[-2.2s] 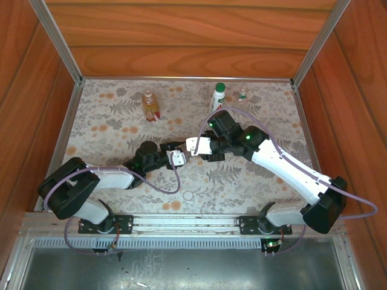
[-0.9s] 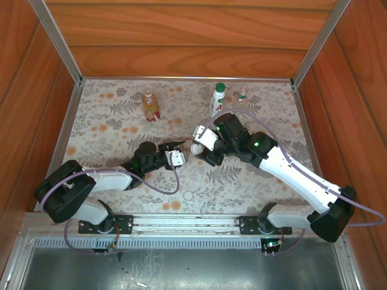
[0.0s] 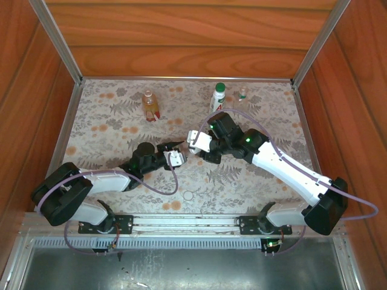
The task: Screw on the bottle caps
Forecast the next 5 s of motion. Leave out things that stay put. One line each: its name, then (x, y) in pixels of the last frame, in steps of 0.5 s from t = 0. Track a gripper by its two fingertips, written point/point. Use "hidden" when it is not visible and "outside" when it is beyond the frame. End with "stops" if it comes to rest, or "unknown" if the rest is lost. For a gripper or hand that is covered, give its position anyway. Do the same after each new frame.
clear plastic bottle: (185, 151) (184, 144) (186, 135) (188, 126) (187, 108) (188, 102) stops
white bottle cap: (194, 149) (191, 138) (191, 126) (191, 113) (188, 94) (188, 89) stops
clear bottle with green label: (240, 103) (240, 103) (240, 103) (240, 103) (240, 103) (240, 103) (240, 103) (240, 103) (240, 103) (241, 107) (230, 126)
robot's left gripper: (185, 143)/(188, 155) (184, 140)/(189, 152) (188, 141)/(193, 154) (169, 135)/(183, 151) (157, 138)/(174, 149) (157, 135)/(175, 146) (171, 127)/(188, 139) (185, 120)/(200, 134) (185, 121)/(200, 134) (187, 122)/(201, 137) (189, 127)/(202, 143)
robot's right gripper: (196, 155)/(198, 146) (193, 152)/(204, 136) (187, 139)/(193, 133) (186, 120)/(193, 116) (182, 94)/(188, 91) (179, 94)/(192, 87) (206, 84)/(225, 78) (238, 87)/(255, 87) (239, 92)/(249, 92) (239, 93)/(246, 92) (232, 113)/(240, 111)

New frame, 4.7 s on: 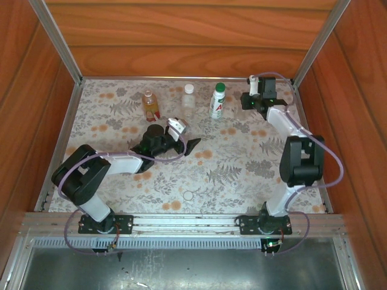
clear bottle with green label: (241, 109) (222, 133) (198, 141) (197, 140) (197, 140) (194, 138) (186, 138) (184, 139) (186, 140) (190, 141) (194, 143)
robot's left gripper: (187, 124)/(200, 139) (191, 127)/(203, 143) (192, 135)/(202, 151) (198, 137)/(204, 149) (200, 136)/(205, 145) (194, 134)/(199, 142) (186, 134)/(191, 142) (184, 135)/(190, 144) (185, 135)/(190, 144) (185, 136)/(190, 144) (192, 138)/(196, 148)
robot's right gripper: (241, 98)/(249, 98) (219, 128)/(227, 126) (198, 135)/(206, 132) (196, 134)/(204, 131) (196, 134)/(204, 132) (195, 143)/(208, 136) (184, 196)/(190, 181) (185, 201)/(189, 189) (185, 199)/(188, 190) (192, 184)/(197, 177) (203, 155)/(210, 151)

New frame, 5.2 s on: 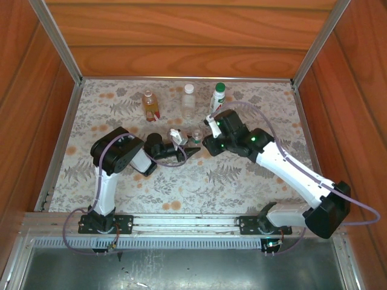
clear bottle with green label: (196, 143) (199, 145) (201, 147) stops
robot's left gripper: (197, 139)/(200, 149) (203, 142)/(206, 152) stops
robot's right gripper: (204, 143)/(212, 140) (199, 135)/(206, 131) (201, 137)/(209, 133) (201, 136)/(208, 133) (201, 136)/(208, 133) (205, 130)/(214, 127) (205, 132)/(210, 131) (204, 133)/(209, 132) (205, 134)/(208, 134) (207, 141)/(211, 141) (203, 130)/(207, 130)

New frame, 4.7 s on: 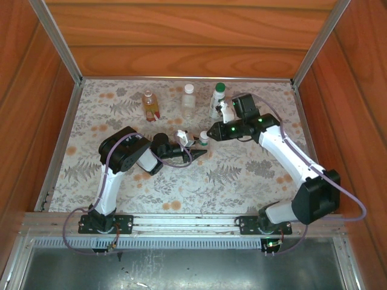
clear bottle with green label: (203, 146) (203, 147) (203, 147) (203, 147) (200, 151) (195, 156) (195, 156) (196, 156) (196, 156) (197, 155) (202, 154)
white bottle cap: (204, 135) (206, 137) (205, 137) (205, 138) (205, 144) (205, 155) hidden hidden hidden hidden (206, 147)
robot's left gripper: (204, 142)/(207, 152) (205, 142)/(207, 152) (205, 143)/(207, 153) (205, 143)/(207, 154) (200, 144)/(203, 155) (200, 149)/(203, 161) (201, 149)/(203, 161) (200, 149)/(203, 161) (201, 150)/(204, 161) (202, 151)/(205, 162) (205, 152)/(206, 163)
robot's right gripper: (207, 134)/(212, 134) (205, 134)/(208, 134) (208, 140)/(212, 139) (208, 140)/(210, 140) (210, 148)/(219, 140) (206, 161)/(207, 143) (205, 159)/(204, 147) (204, 157)/(205, 148) (202, 154)/(210, 152) (202, 152)/(215, 142) (201, 149)/(208, 143)

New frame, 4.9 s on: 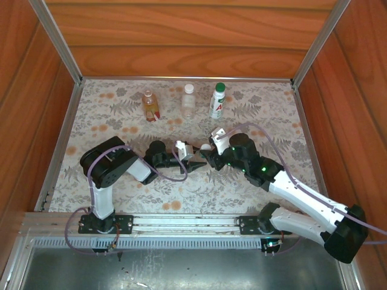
clear bottle with green label: (201, 154) (204, 153) (224, 133) (237, 114) (240, 110) stops
white bottle cap: (206, 148) (209, 144) hidden hidden hidden hidden hidden (244, 98) stops
amber bottle with red label: (151, 106) (151, 106) (151, 106) (151, 106) (151, 106) (151, 106) (151, 106) (151, 106) (155, 111) (158, 117) (175, 132)
robot's left gripper: (205, 152)/(206, 163) (204, 148)/(207, 166) (196, 142)/(203, 162) (183, 138)/(194, 155) (161, 127)/(177, 138) (131, 106)/(152, 110) (135, 99)/(155, 104) (142, 99)/(160, 103) (145, 99)/(158, 103) (154, 108)/(164, 114) (192, 138)/(196, 150)
robot's right gripper: (201, 151)/(210, 143) (202, 148)/(208, 143) (227, 124)/(235, 122) (240, 98)/(247, 97) (236, 97)/(251, 94) (234, 104)/(254, 101) (225, 121)/(242, 120) (221, 123)/(237, 122) (220, 124)/(235, 123) (219, 125)/(235, 123) (219, 129)/(236, 127)

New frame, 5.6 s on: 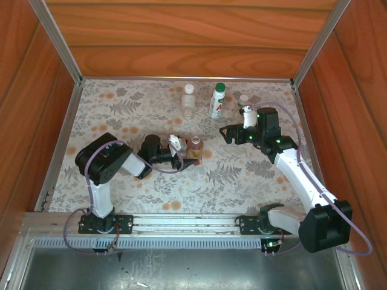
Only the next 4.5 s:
robot's left gripper: (192, 143)/(197, 160) (195, 140)/(200, 156) stops
robot's right gripper: (220, 130)/(237, 128) (219, 133)/(235, 130) (218, 137)/(234, 134) (220, 161)/(238, 159) (228, 184)/(240, 185) (230, 183)/(238, 184) (230, 181)/(237, 181) (213, 155)/(220, 155) (197, 138)/(203, 136) (195, 139)/(201, 137)

